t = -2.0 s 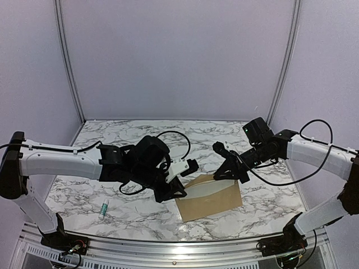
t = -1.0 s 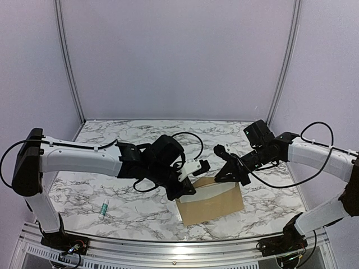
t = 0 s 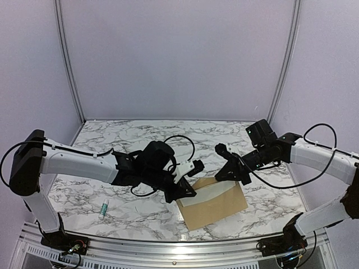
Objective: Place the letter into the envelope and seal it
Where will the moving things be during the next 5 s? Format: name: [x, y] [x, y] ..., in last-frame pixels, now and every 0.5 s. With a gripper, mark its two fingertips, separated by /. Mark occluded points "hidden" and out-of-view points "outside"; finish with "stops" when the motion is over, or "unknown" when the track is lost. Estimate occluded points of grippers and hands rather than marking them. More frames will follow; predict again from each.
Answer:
brown envelope: [212, 203] [212, 208] [214, 211] [211, 217] [209, 219] [209, 220] [210, 220] [210, 220] [211, 221] [210, 214] [209, 193]
folded white letter: [211, 200] [211, 204] [212, 206] [208, 212] [206, 214] [206, 214] [207, 215] [207, 215] [207, 215] [209, 210] [210, 190]
robot's left gripper: [195, 195]/[195, 195] [194, 199]/[194, 199] [197, 202]/[197, 202] [198, 202]/[200, 205] [189, 180]/[196, 187] [186, 192]/[192, 194] [191, 201]/[194, 201] [187, 197]/[191, 198] [194, 203]/[196, 203] [199, 199]/[199, 199] [203, 176]/[203, 176]
robot's right gripper: [217, 178]/[217, 178] [216, 184]/[216, 183] [216, 184]/[216, 184] [217, 179]/[217, 179] [218, 181]/[218, 177] [225, 188]/[224, 180] [224, 190]/[223, 183] [224, 192]/[223, 184] [224, 194]/[223, 186] [224, 194]/[223, 186] [221, 162]/[219, 148]

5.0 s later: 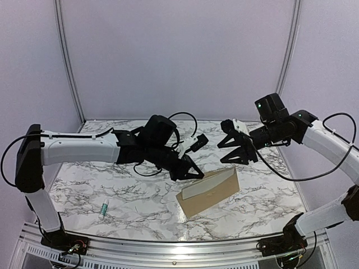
brown envelope: [209, 192] [196, 199] [192, 202] [194, 204] [201, 208] [203, 209] [203, 209] [203, 208] [205, 208] stops
folded white letter: [210, 188] [198, 196] [195, 199] [196, 201] [202, 205] [204, 206] stops
robot's left gripper: [202, 177]/[202, 177] [193, 184]/[193, 184] [190, 187]/[190, 187] [192, 189]/[192, 189] [200, 194]/[200, 194] [201, 194]/[201, 194] [201, 194]/[201, 194] [200, 190]/[200, 192] [177, 184]/[181, 195] [180, 191]/[184, 199] [186, 195]/[186, 196]
robot's right gripper: [221, 161]/[219, 147] [217, 182]/[213, 172] [211, 187]/[208, 179] [217, 178]/[213, 167] [217, 190]/[212, 179] [214, 193]/[211, 186] [212, 191]/[211, 189] stops

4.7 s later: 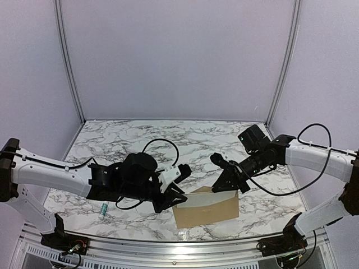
brown envelope: [206, 208] [206, 208] [207, 208] [212, 208] [214, 210] [217, 217] [219, 222] [219, 222] [219, 222] [216, 221] [215, 216]
folded white letter: [206, 206] [207, 206] [207, 206] [209, 205] [211, 207] [214, 213] [216, 218] [216, 218] [216, 218] [214, 216] [212, 211]
robot's left gripper: [183, 194]/[186, 199] [185, 196]/[186, 197] [185, 196]/[185, 196] [190, 197]/[190, 197] [188, 194]/[188, 194] [198, 196]/[198, 196] [191, 186]/[198, 194] [199, 199]/[206, 201] [205, 206]/[207, 207] [206, 204]/[206, 204] [208, 192]/[208, 192]
robot's right gripper: [213, 190]/[213, 190] [214, 189]/[214, 189] [214, 189]/[214, 189] [216, 185]/[216, 185] [217, 184]/[217, 184] [220, 180]/[220, 180] [223, 179]/[223, 173] [231, 198]/[230, 187] [230, 208]/[228, 197] [222, 216]/[218, 204] [205, 212]/[197, 196]

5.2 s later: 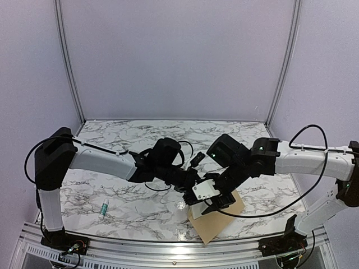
brown envelope: [215, 214] [213, 214] [213, 214] [211, 216] [209, 215] [202, 208] [201, 206] [199, 204] [198, 202] [198, 204] [199, 207]
folded white letter: [213, 208] [212, 209] [212, 209] [210, 211] [208, 210] [202, 205] [200, 203] [199, 201] [197, 200] [197, 202] [198, 205]
robot's left gripper: [208, 191]/[208, 191] [209, 194]/[209, 194] [209, 194]/[209, 194] [206, 196]/[206, 196] [204, 196]/[204, 196] [198, 192]/[198, 192] [196, 188]/[196, 188] [196, 188]/[196, 188] [189, 189]/[191, 192] [182, 192]/[184, 195] [179, 194]/[179, 195]
robot's right gripper: [202, 214]/[194, 198] [200, 212]/[193, 201] [200, 212]/[192, 199] [199, 216]/[191, 202] [202, 209]/[194, 195] [226, 181]/[224, 170] [222, 185]/[219, 173] [217, 185]/[216, 184] [216, 186]/[216, 186] [217, 188]/[217, 188] [217, 189]/[217, 189]

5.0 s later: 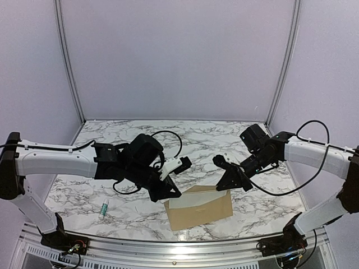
brown envelope: [199, 207] [199, 207] [198, 206] [198, 205] [204, 210] [210, 215] [210, 209] [210, 202] [210, 195] stops
folded white letter: [198, 205] [198, 205] [196, 204] [195, 204] [201, 208] [208, 212] [206, 206] [204, 199] [204, 194] stops
robot's left gripper: [179, 194]/[179, 195] [175, 194]/[176, 196] [174, 194]/[174, 194] [171, 196]/[171, 196] [179, 197]/[179, 197] [183, 202]/[183, 202] [185, 204]/[185, 204] [184, 203]/[184, 203] [185, 197]/[185, 197] [185, 194]/[185, 194] [183, 195]/[183, 195]
robot's right gripper: [217, 189]/[217, 189] [217, 190]/[217, 190] [217, 191]/[217, 191] [218, 189]/[218, 189] [216, 193]/[215, 190] [215, 197]/[212, 192] [226, 190]/[226, 179] [223, 208]/[222, 201] [220, 210]/[219, 203] stops

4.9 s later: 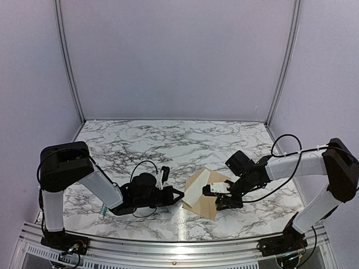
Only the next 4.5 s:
robot's right gripper: [218, 209]/[217, 203] [218, 210]/[217, 202] [218, 210]/[217, 202] [218, 210]/[217, 202] [218, 210]/[217, 202] [218, 210]/[217, 202] [220, 208]/[220, 197] [219, 211]/[219, 209] [218, 211]/[218, 209] [222, 194]/[222, 188]

